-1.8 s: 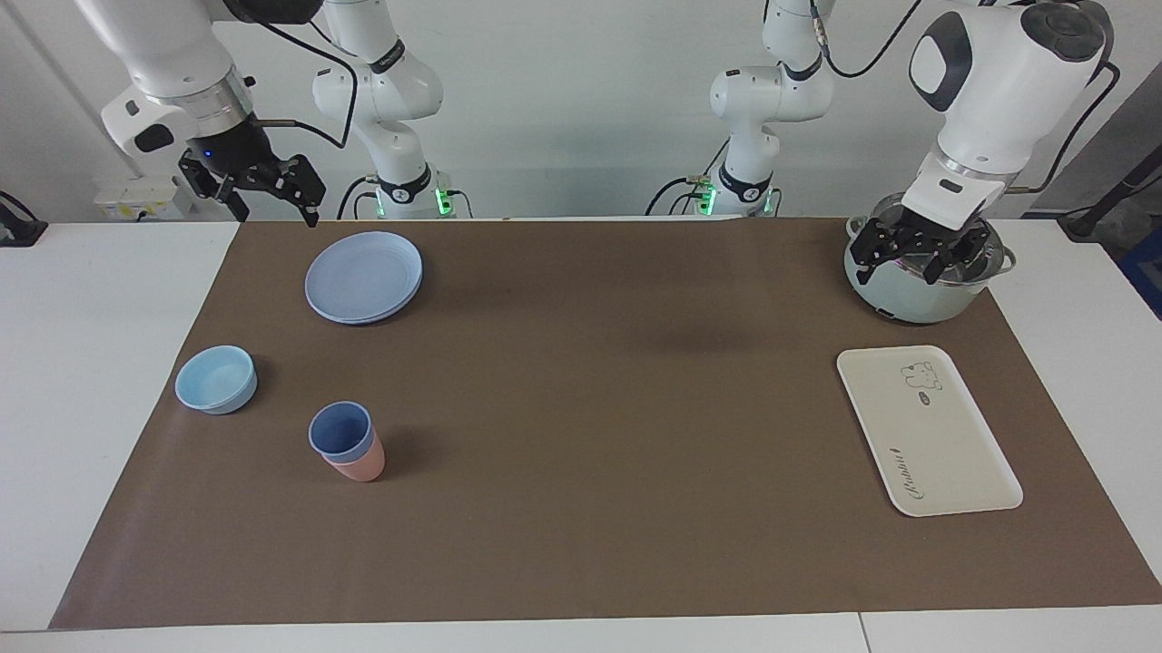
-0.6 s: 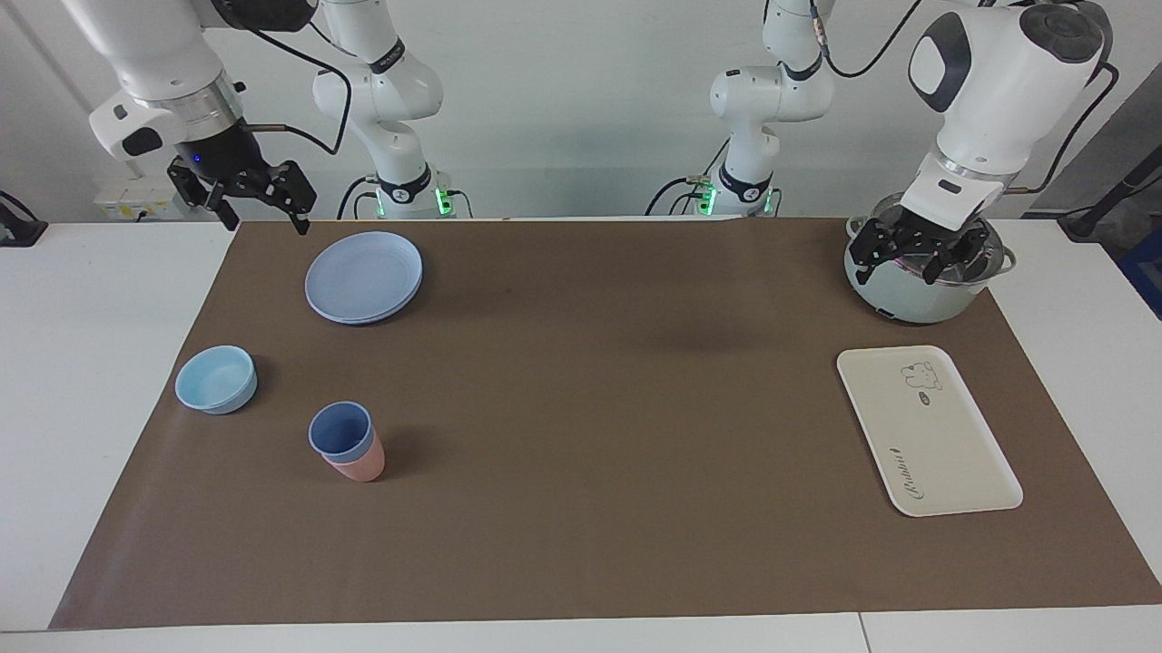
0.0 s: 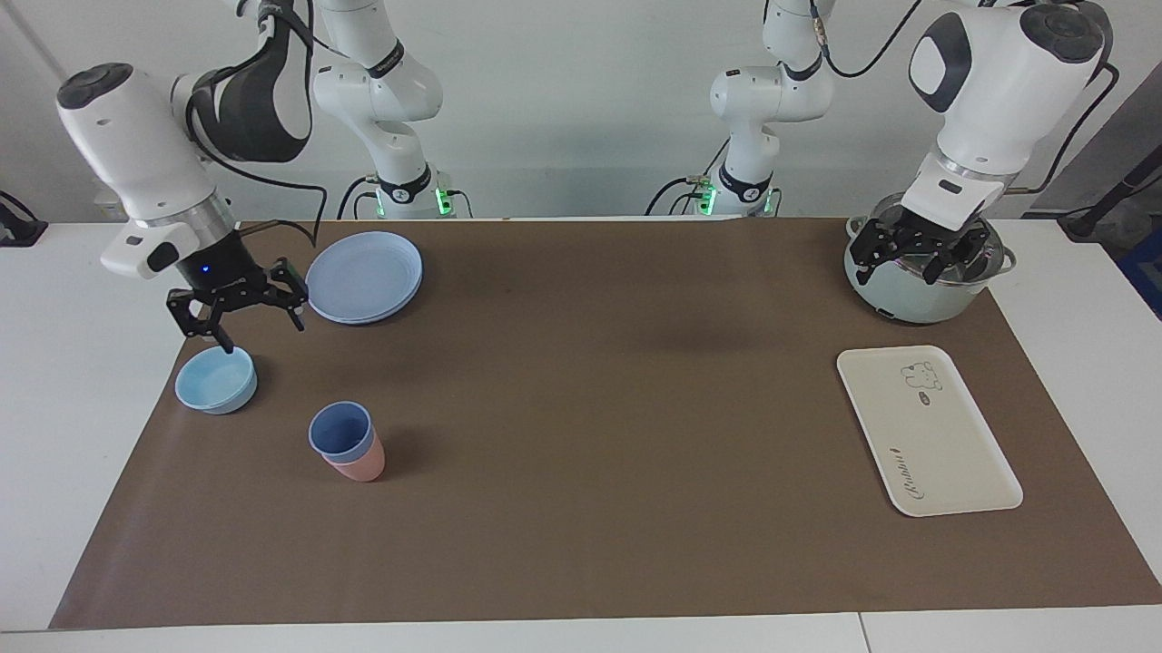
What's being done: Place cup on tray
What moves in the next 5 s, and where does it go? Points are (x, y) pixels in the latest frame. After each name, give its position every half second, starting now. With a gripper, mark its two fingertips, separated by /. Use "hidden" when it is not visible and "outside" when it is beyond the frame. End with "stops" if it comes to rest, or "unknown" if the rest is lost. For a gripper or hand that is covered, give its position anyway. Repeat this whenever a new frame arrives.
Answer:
blue cup: (345, 437) (345, 437) (345, 437) (345, 437) (345, 437) (347, 439) (354, 438) (439, 398) (527, 369) (554, 361) (554, 361)
pink cup: (352, 450) (352, 450) (352, 450) (352, 450) (352, 450) (355, 451) (363, 449) (438, 411) (517, 386) (539, 380) (539, 381)
robot's left gripper: (865, 280)/(927, 279) (865, 280)/(927, 279) (865, 280)/(927, 279) (865, 280)/(927, 279) (865, 280)/(927, 279) (863, 281)/(925, 280) (859, 288)/(920, 288) (762, 297)/(812, 305) (644, 322)/(681, 332) (585, 336)/(620, 345) (569, 350)/(596, 357)
robot's right gripper: (233, 349)/(299, 328) (252, 430)/(304, 390) (305, 456)/(343, 410) (314, 465)/(355, 419) (330, 470)/(370, 424) (338, 474)/(375, 436) (347, 475)/(386, 434) (414, 430)/(455, 388) (512, 403)/(548, 366) (530, 397)/(563, 362) (530, 397)/(563, 363)

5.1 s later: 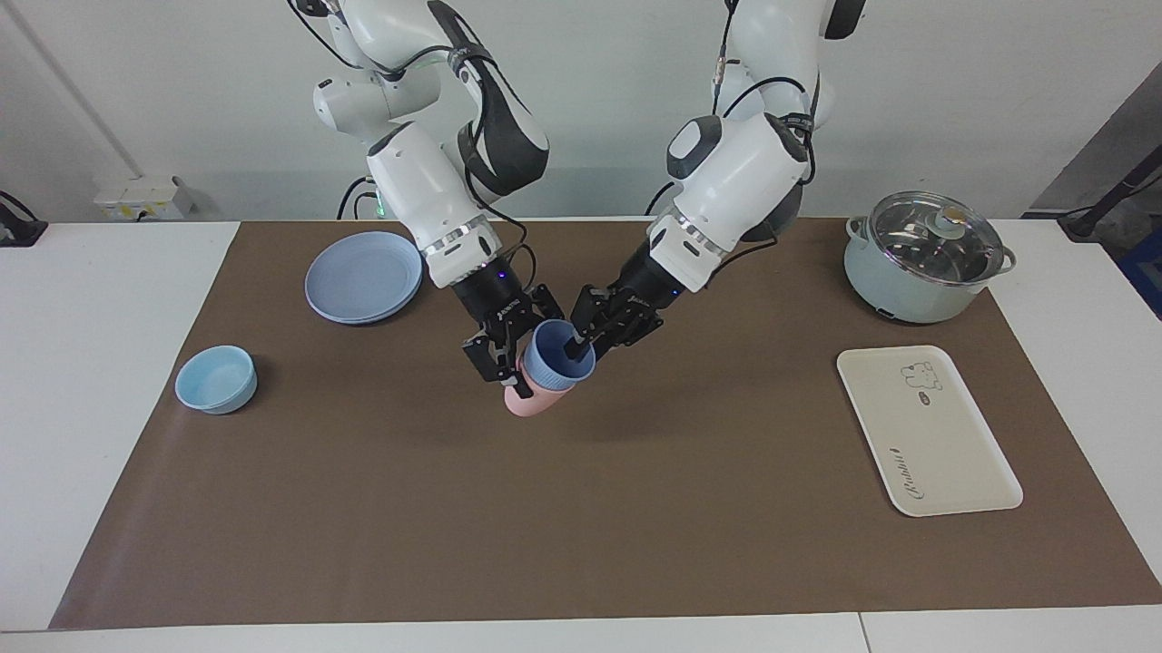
blue cup: (554, 361) (556, 359) (566, 349) (706, 384) (876, 411) (975, 409) (987, 415) (975, 423) (962, 426) (956, 424) (952, 426)
pink cup: (539, 381) (537, 383) (537, 383) (503, 388) (411, 417) (337, 449) (335, 468) (346, 467) stops
robot's left gripper: (569, 353)/(589, 358) (577, 357)/(582, 358) (592, 347)/(596, 348) (735, 379)/(738, 379) (915, 400)/(918, 400) (1006, 398)/(1009, 397) (1019, 407)/(1021, 406) (1007, 419)/(1009, 418) (987, 420)/(989, 419) (984, 419)/(986, 419) (974, 420)/(999, 411)
robot's right gripper: (530, 397)/(563, 363) (528, 398)/(562, 364) (526, 398)/(560, 365) (489, 413)/(530, 380) (388, 441)/(440, 407) (321, 474)/(371, 439) (318, 495)/(363, 458) (332, 494)/(375, 458) (332, 490)/(381, 450) (326, 484)/(378, 441) (303, 440)/(365, 400)

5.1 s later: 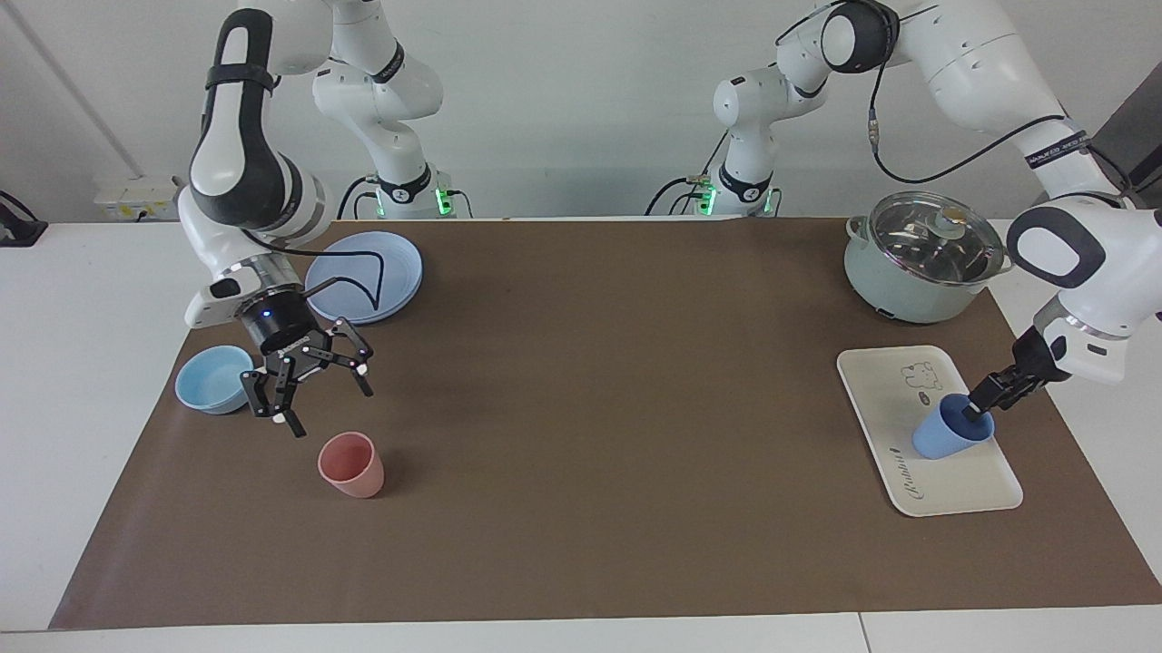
robot's left gripper: (972, 418)/(1001, 407) (943, 389)/(986, 383) (906, 349)/(960, 347) (908, 287)/(967, 287) (895, 255)/(948, 258) (894, 242)/(947, 245) (893, 237)/(946, 241) (894, 237)/(948, 240) (882, 240)/(936, 242) stops
robot's right gripper: (307, 436)/(370, 399) (336, 428)/(401, 402) (286, 437)/(353, 406) (251, 419)/(317, 385) (247, 373)/(315, 344) (230, 312)/(298, 302) (214, 222)/(281, 225) (201, 224)/(271, 229) stops

